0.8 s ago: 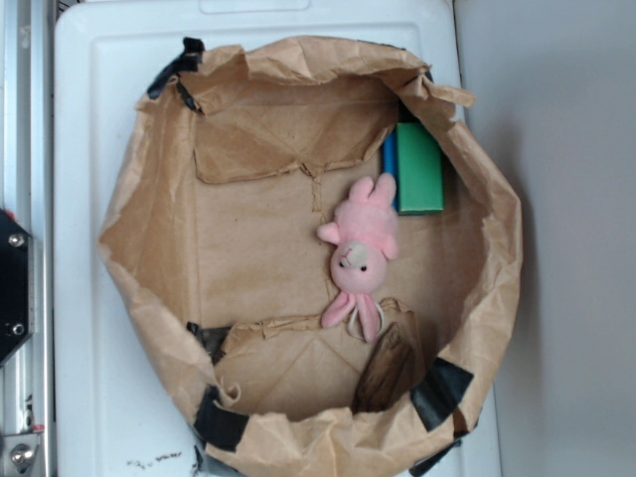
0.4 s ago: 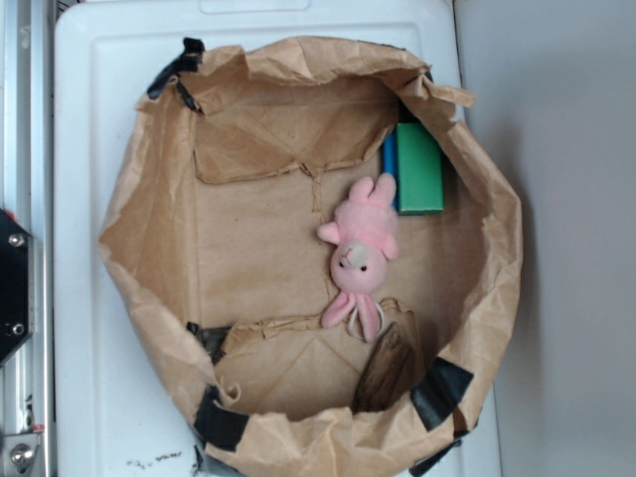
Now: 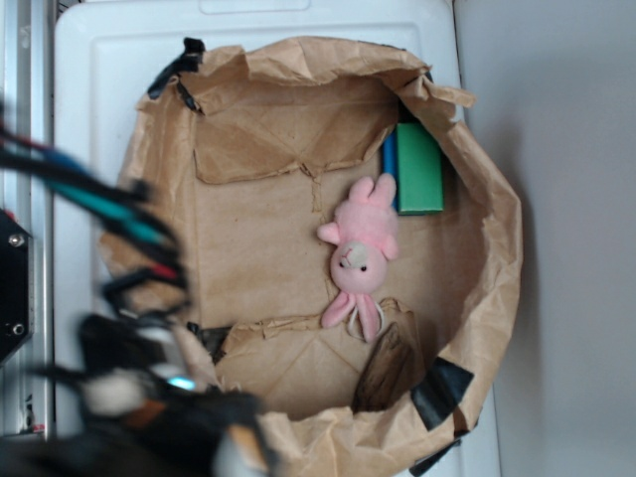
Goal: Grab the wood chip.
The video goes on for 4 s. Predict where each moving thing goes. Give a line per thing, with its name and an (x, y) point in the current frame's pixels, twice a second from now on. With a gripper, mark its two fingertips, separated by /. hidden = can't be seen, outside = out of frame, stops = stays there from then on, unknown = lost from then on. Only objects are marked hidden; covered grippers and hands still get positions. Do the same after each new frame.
black robot gripper: (164, 407)/(184, 467) (296, 387)/(316, 455) (308, 263)/(328, 338) (293, 298)/(330, 360) (278, 333)/(333, 383) (331, 342)/(383, 386) (364, 351)/(407, 384) (361, 354)/(391, 373) (360, 282)/(390, 303)

